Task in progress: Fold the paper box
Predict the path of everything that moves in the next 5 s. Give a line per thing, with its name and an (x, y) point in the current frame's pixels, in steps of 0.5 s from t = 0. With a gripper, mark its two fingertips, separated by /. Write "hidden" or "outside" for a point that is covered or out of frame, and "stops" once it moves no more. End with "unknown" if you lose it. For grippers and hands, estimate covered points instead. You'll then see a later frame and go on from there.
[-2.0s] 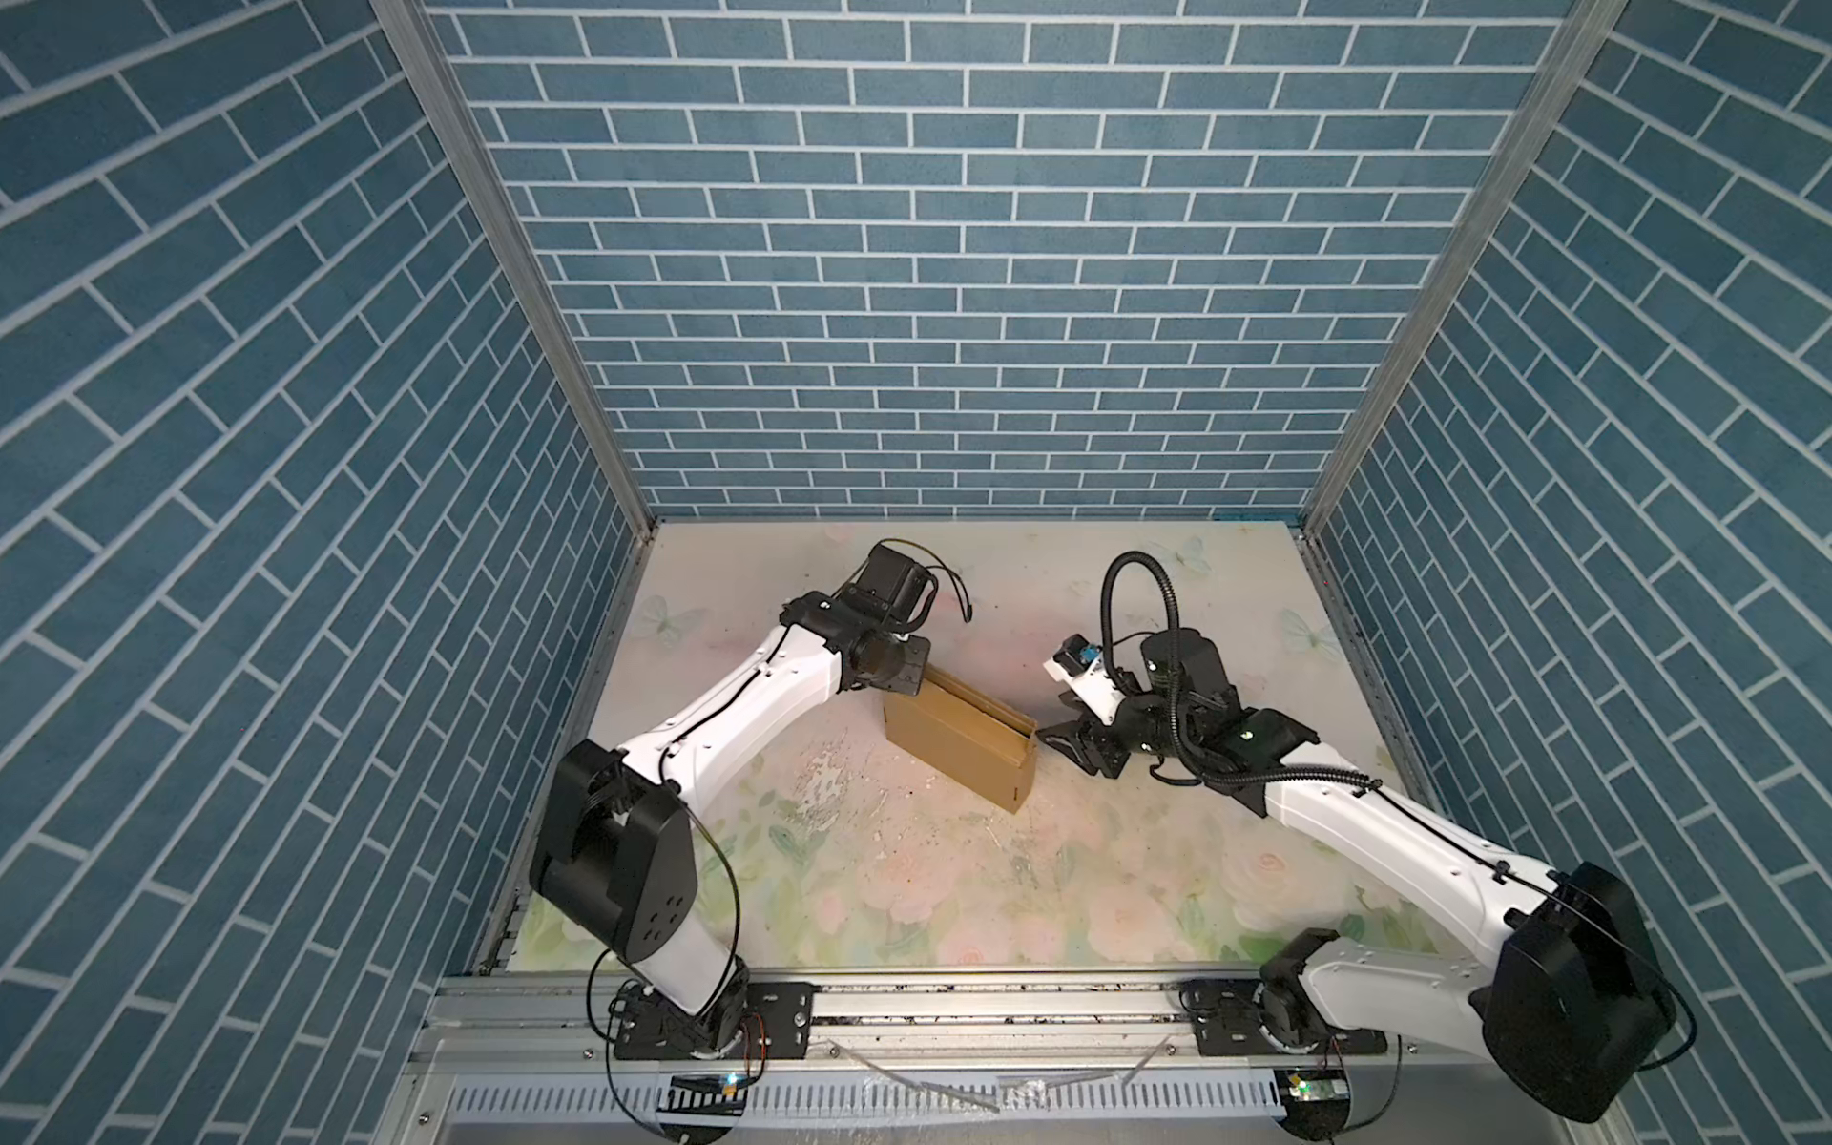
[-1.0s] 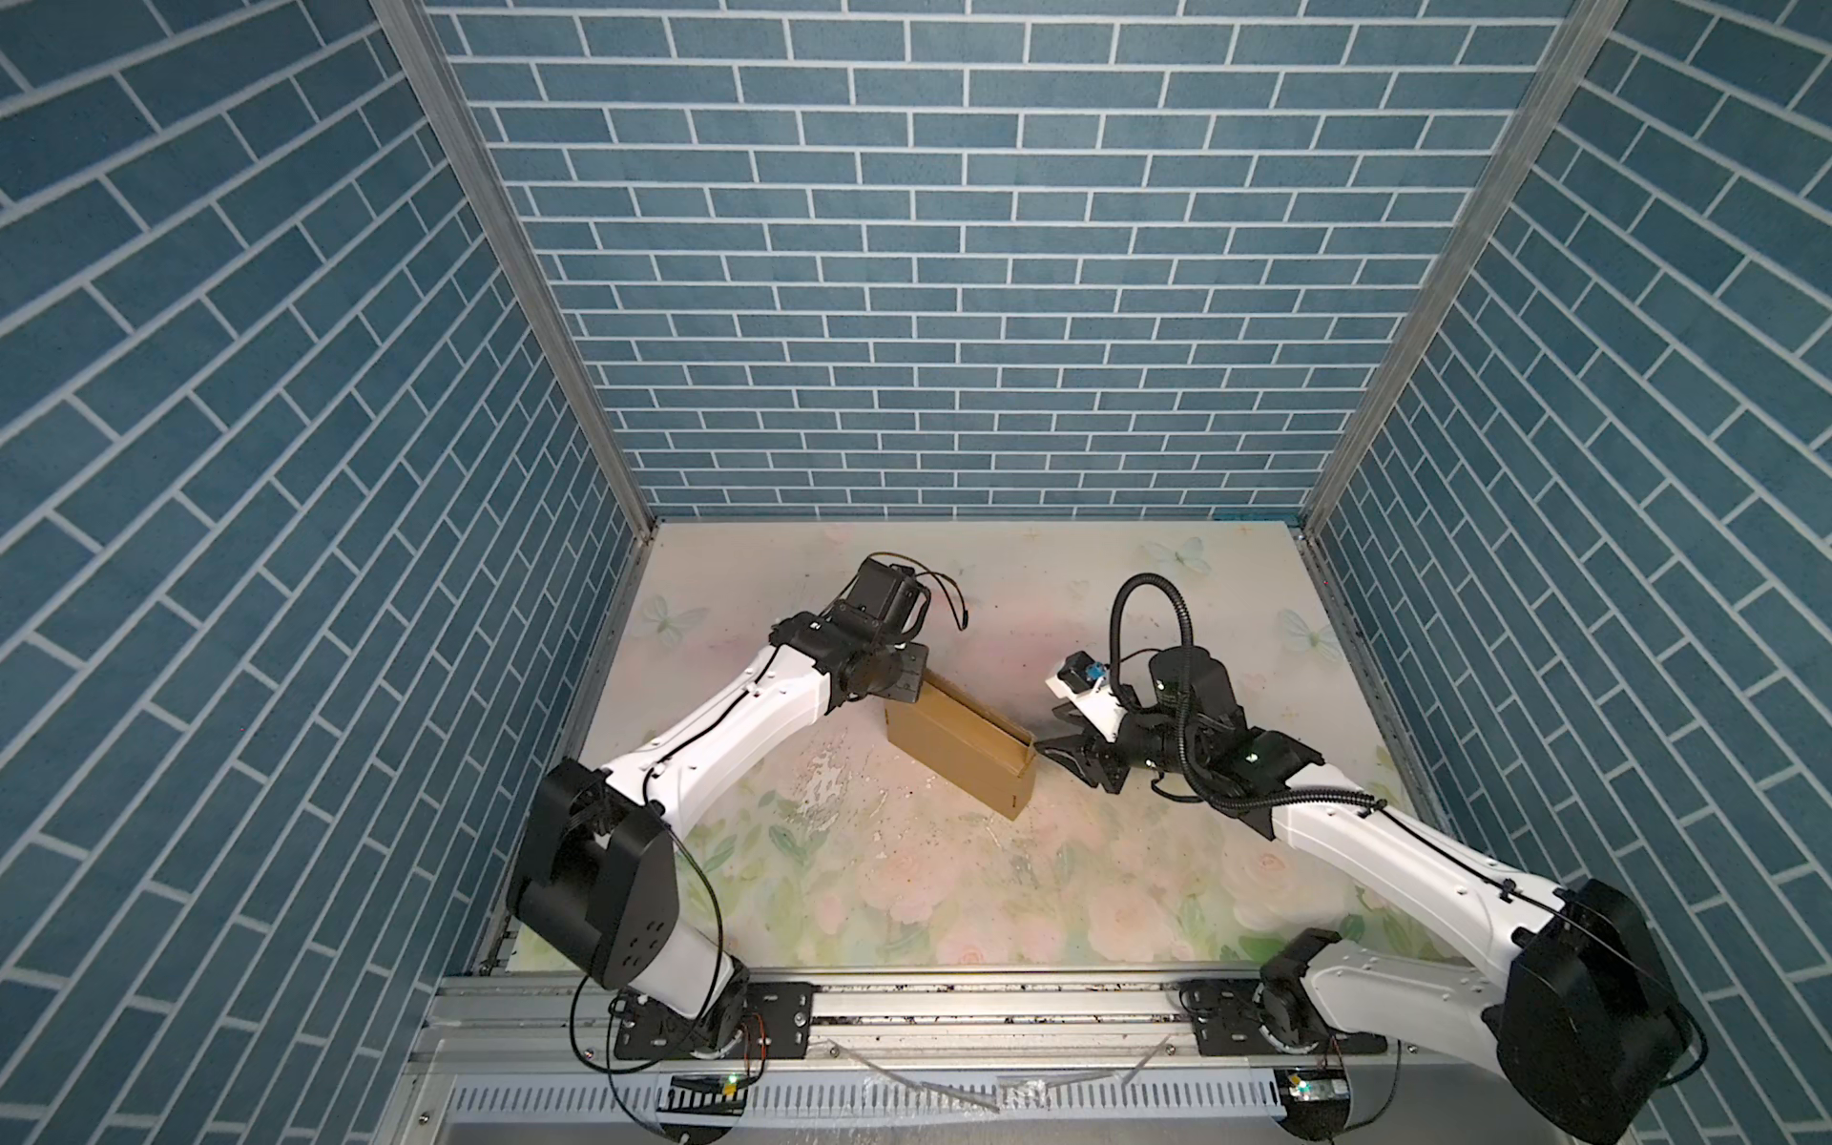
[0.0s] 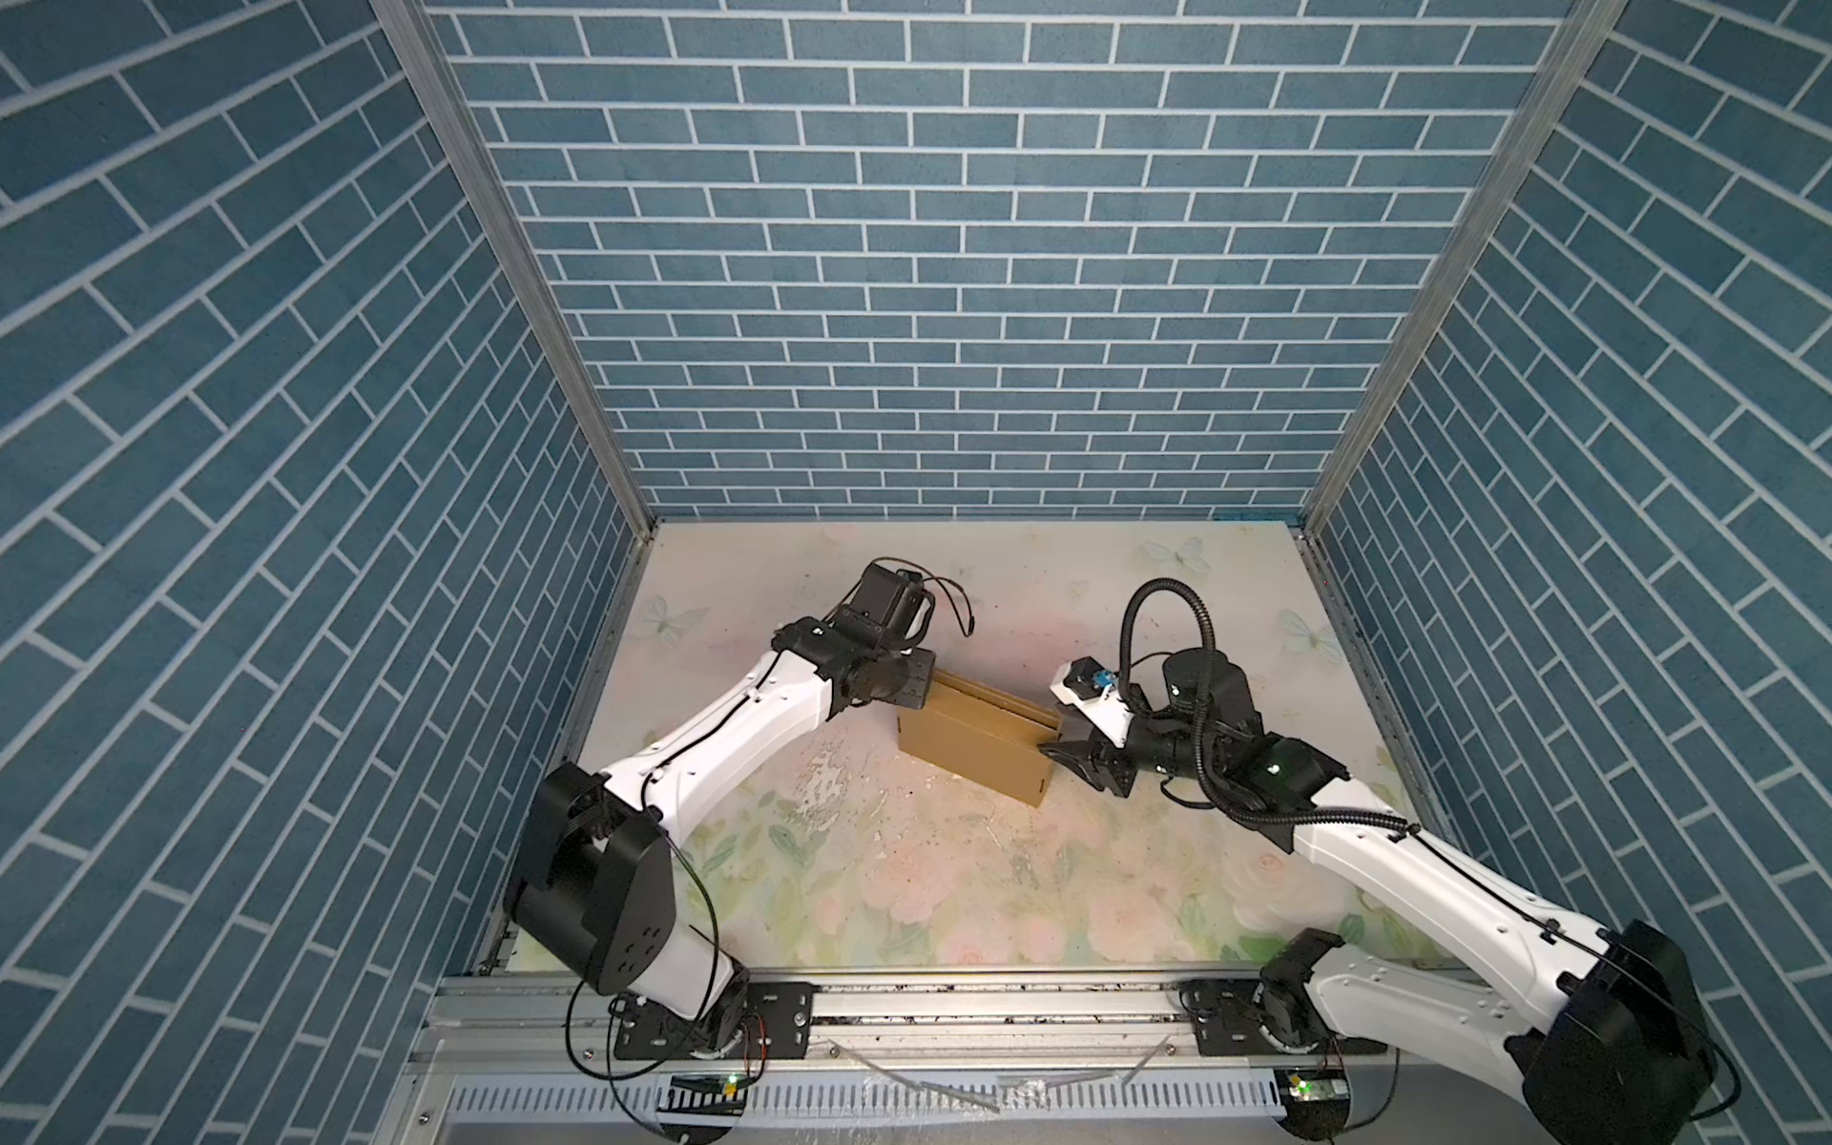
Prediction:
robot's left gripper: (910, 676)/(911, 676) (910, 677)/(911, 677) (910, 678)/(911, 678) (911, 678)/(912, 678) (911, 678)/(912, 678) (910, 678)/(911, 678) (905, 683)/(912, 684) (899, 687)/(917, 691) (892, 687)/(916, 693) (856, 685)/(890, 686) (885, 666)/(918, 660)
robot's right gripper: (1040, 747)/(1057, 710) (1035, 743)/(1053, 703) (1027, 731)/(1046, 682) (1021, 755)/(1037, 703) (1015, 755)/(1029, 708) stops

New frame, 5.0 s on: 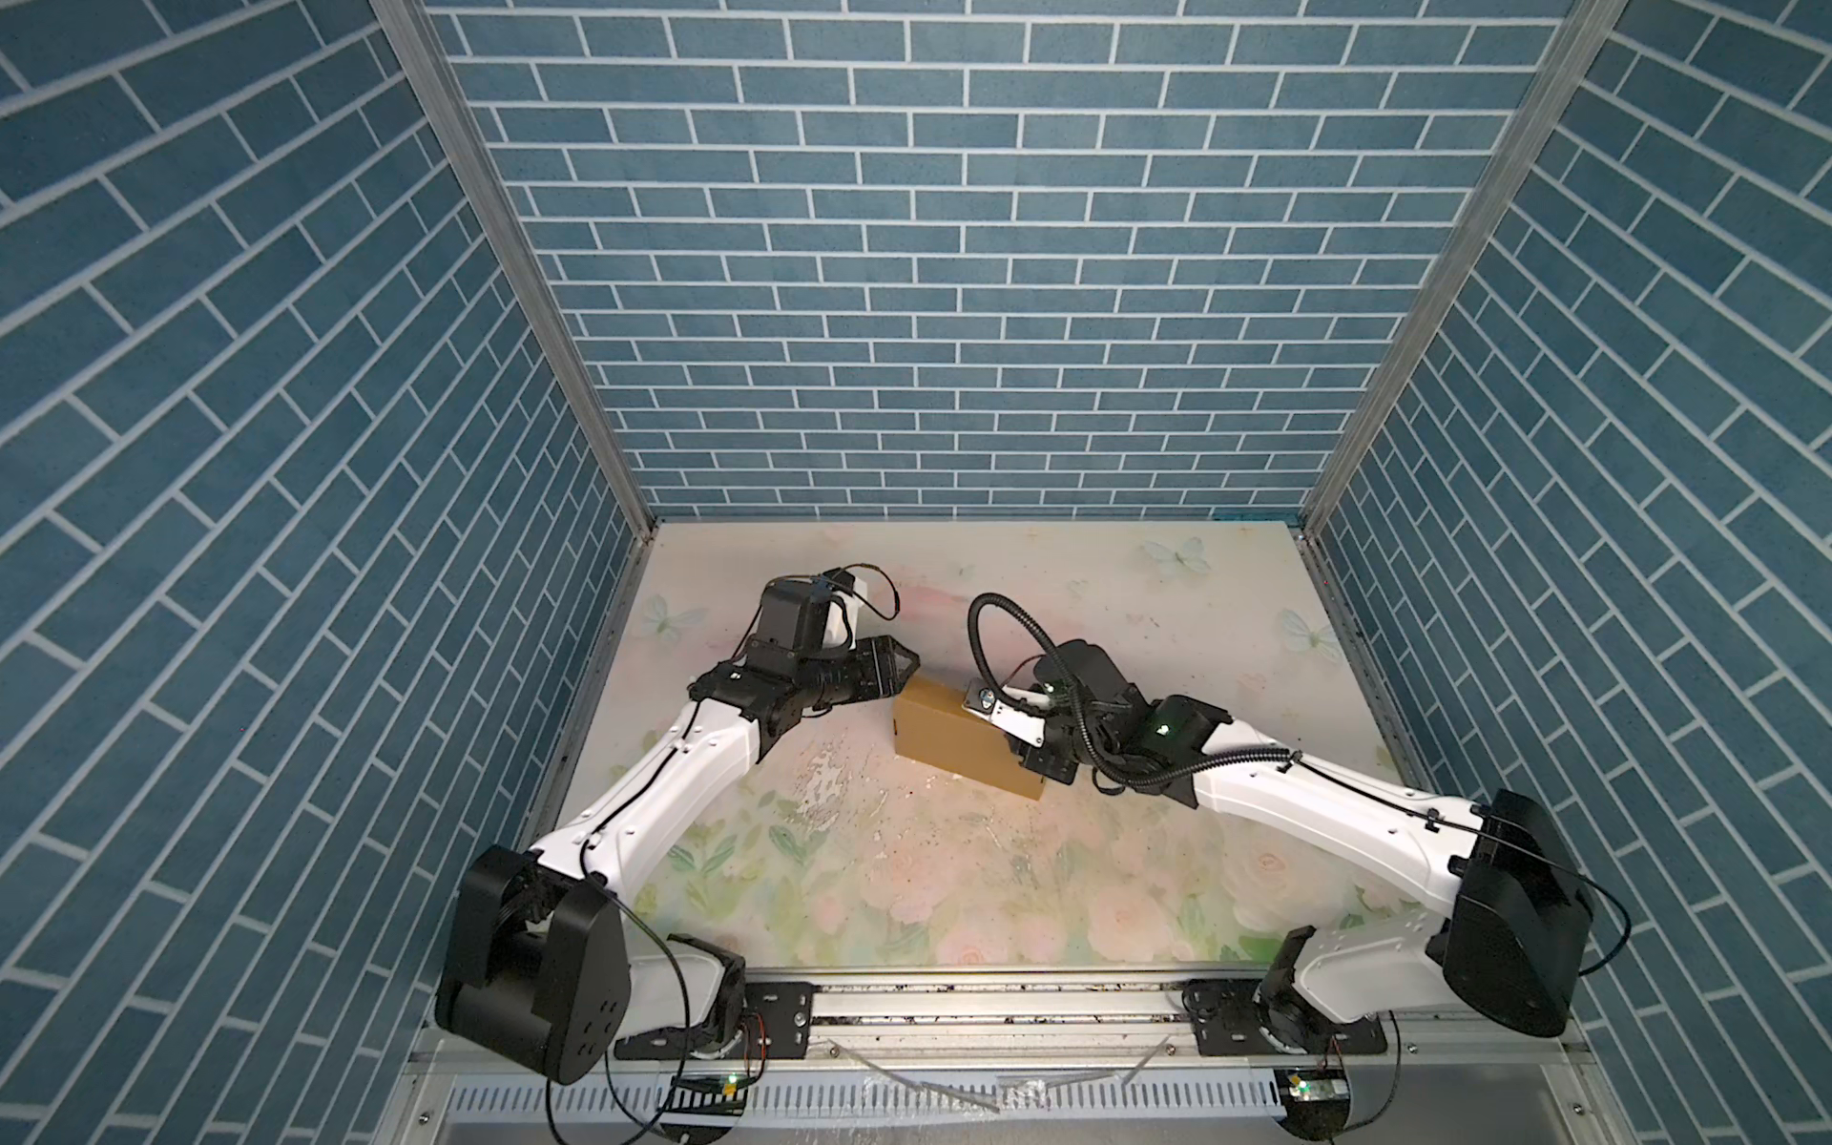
robot's left gripper: (885, 666)/(918, 660) (888, 676)/(919, 669) (890, 692)/(917, 685) (887, 691)/(916, 684) (875, 671)/(909, 665) (871, 692)/(905, 686) (873, 704)/(904, 697) (877, 681)/(908, 673) stops

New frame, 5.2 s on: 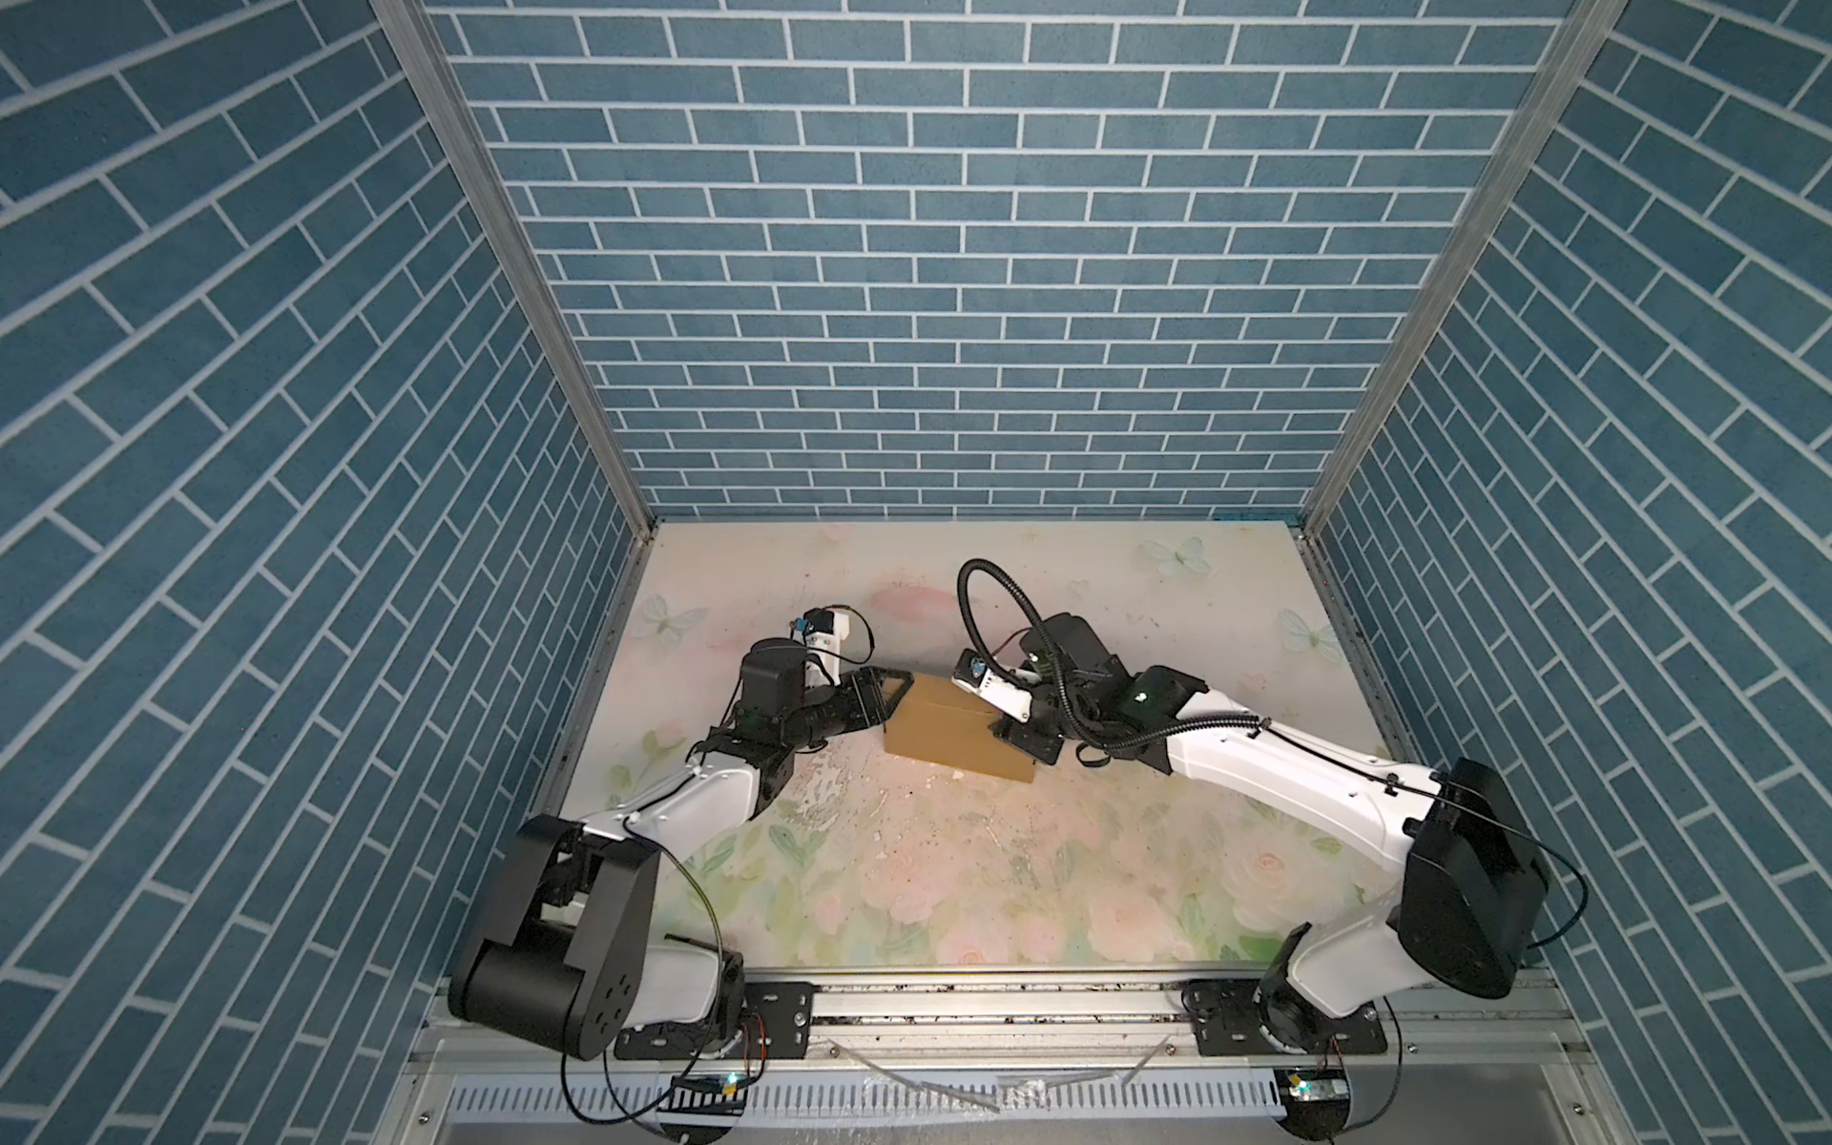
robot's right gripper: (993, 727)/(1008, 690) (991, 695)/(1014, 654) (1033, 669)/(1062, 656) (1047, 711)/(1073, 717) (1033, 705)/(1054, 714) (1030, 716)/(1042, 722) stops

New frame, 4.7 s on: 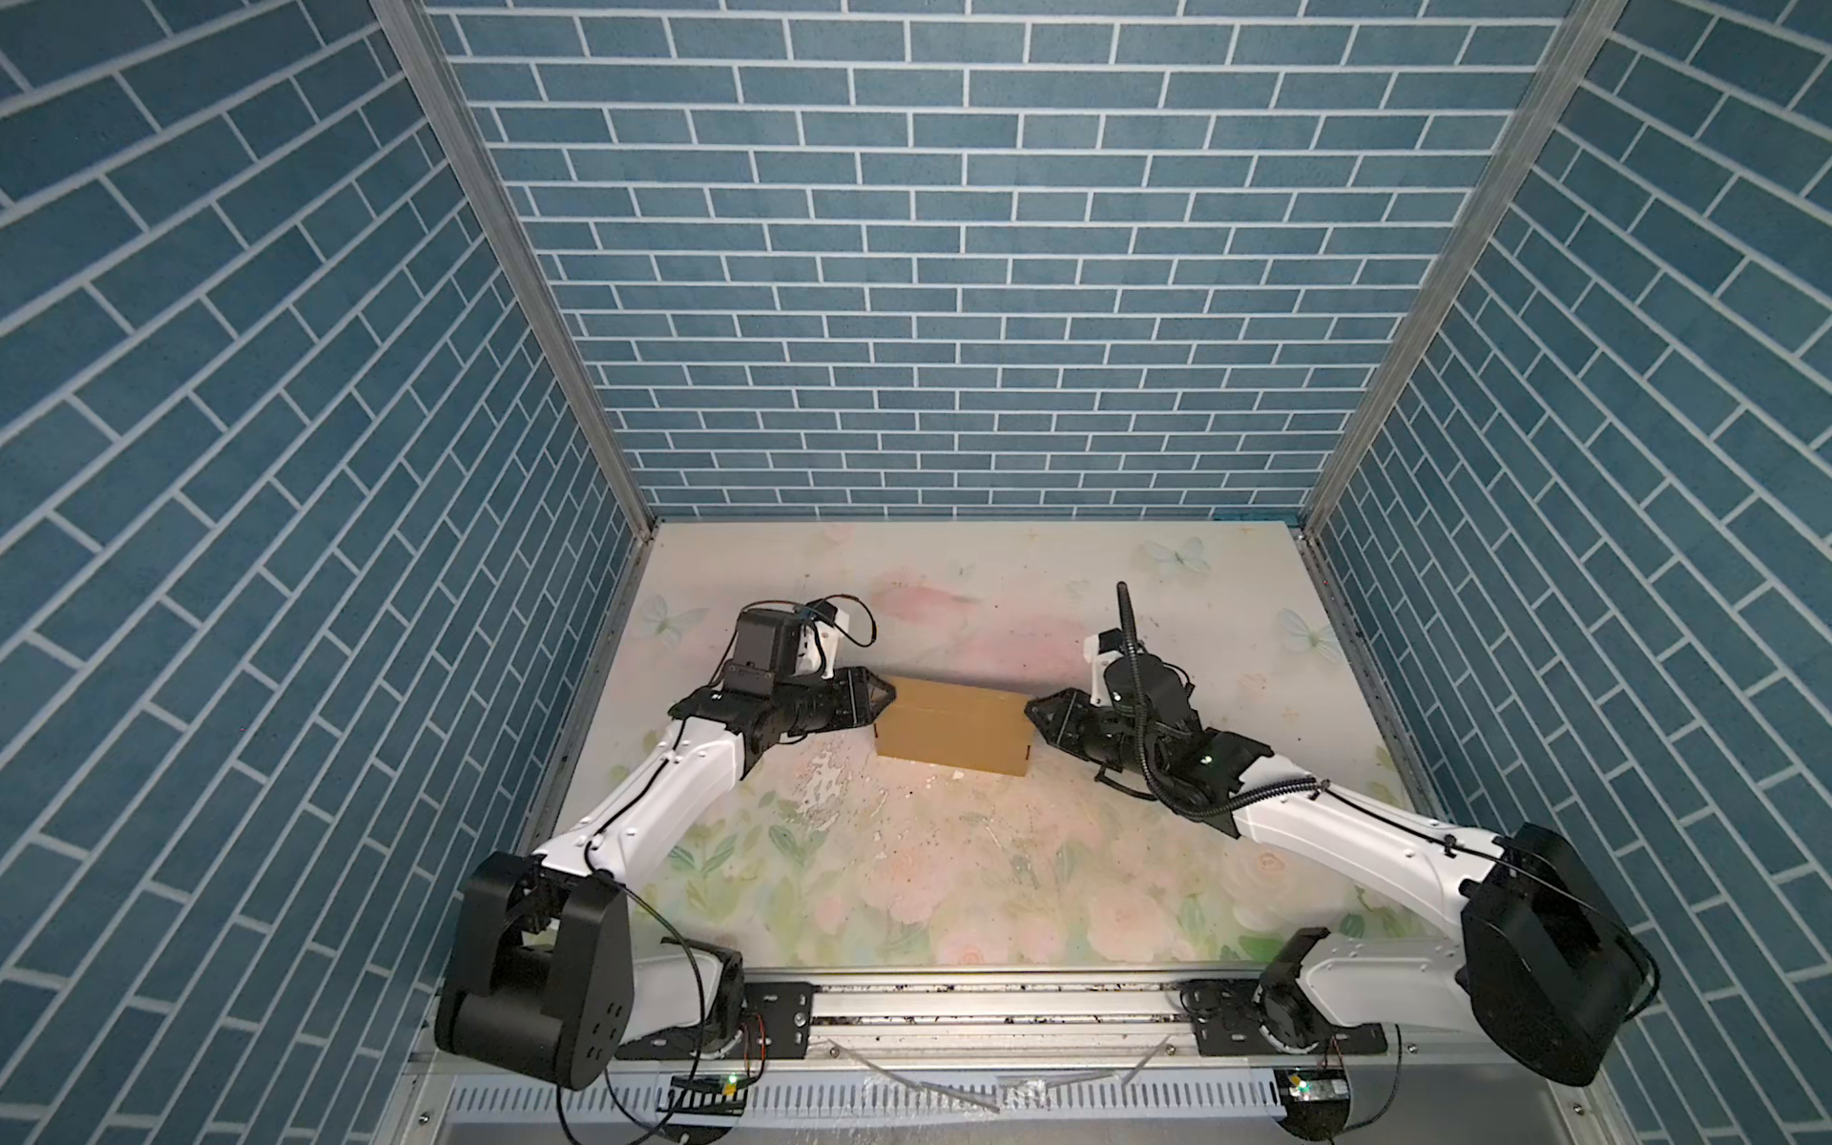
robot's left gripper: (869, 698)/(894, 693) (869, 709)/(892, 705) (867, 726)/(889, 722) (868, 741)/(890, 736) (862, 777)/(885, 771) (843, 767)/(882, 756) (819, 729)/(880, 715) (752, 704)/(823, 687) (702, 699)/(778, 685) (680, 697)/(753, 682) (708, 673)/(778, 669)
robot's right gripper: (1028, 711)/(1037, 715) (1029, 712)/(1038, 715) (1030, 724)/(1039, 726) (1032, 736)/(1042, 739) (1055, 769)/(1071, 773) (1068, 759)/(1092, 763) (1096, 734)/(1145, 743) (1129, 734)/(1198, 745) (1161, 715)/(1240, 728) (1198, 684)/(1278, 701) (1240, 662)/(1318, 681)

